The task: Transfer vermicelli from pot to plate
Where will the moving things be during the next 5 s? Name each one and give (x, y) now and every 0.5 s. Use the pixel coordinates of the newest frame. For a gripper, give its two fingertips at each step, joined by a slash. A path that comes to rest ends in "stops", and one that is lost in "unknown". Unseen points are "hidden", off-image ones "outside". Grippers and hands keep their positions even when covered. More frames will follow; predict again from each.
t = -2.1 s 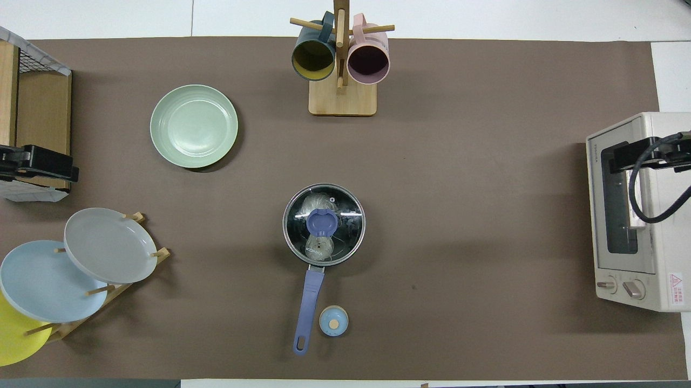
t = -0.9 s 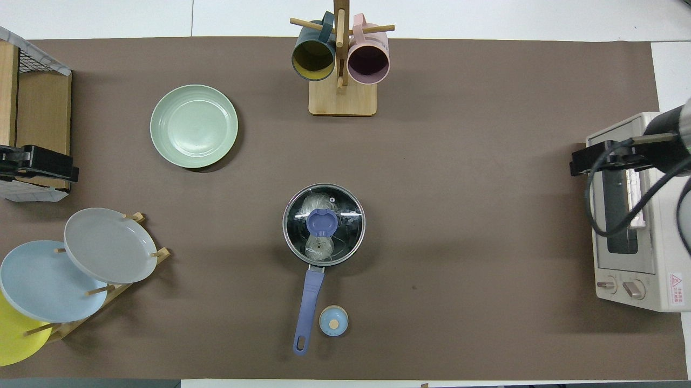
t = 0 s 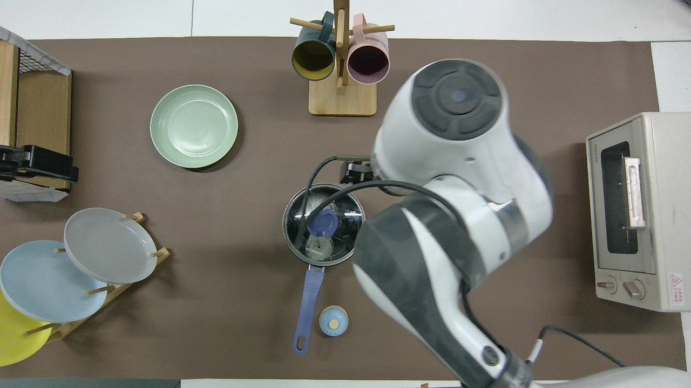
glass pot lid with blue knob: (324, 224) (324, 224) (324, 224) (324, 224) (324, 224) (325, 223) (341, 211) (401, 178) (457, 169) (498, 188) (496, 198)
robot's left gripper: (69, 173)/(7, 174) (69, 173)/(7, 174) (69, 173)/(7, 174) (69, 173)/(7, 174) (69, 173)/(7, 174) (69, 173)/(7, 174) (71, 174)/(9, 173) (98, 172)/(36, 169) (263, 201)/(212, 193) (335, 234)/(294, 223) (343, 234)/(305, 225)
robot's right gripper: (380, 194)/(330, 187) (348, 213)/(301, 209) (347, 222)/(302, 221) (341, 225)/(298, 226) (341, 222)/(302, 224) (337, 224)/(307, 225) (345, 211)/(315, 212) (426, 164)/(394, 171) (511, 161)/(481, 170) (518, 178)/(491, 185) (512, 189)/(486, 195)

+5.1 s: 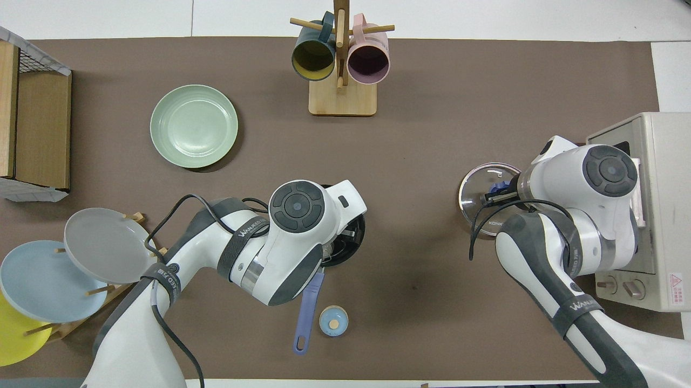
white vermicelli bundle: (320, 226) (320, 226) (324, 226) (282, 209) (196, 155) (192, 135) stops
robot's left gripper: (344, 233)/(306, 224) (344, 231)/(310, 225) (330, 224)/(320, 223) (286, 211)/(274, 210) (182, 145)/(170, 145) (190, 130)/(180, 130) (193, 130)/(183, 130) (182, 119)/(143, 116) (118, 144)/(64, 140) (87, 186)/(28, 183) (89, 188)/(28, 188)
robot's right gripper: (512, 191)/(486, 197) (513, 194)/(484, 201) (532, 178)/(492, 187) (603, 161)/(551, 170) (619, 164)/(562, 174) (631, 167)/(572, 175) (647, 165)/(588, 170) (658, 163)/(599, 166) (653, 158)/(594, 162) stops

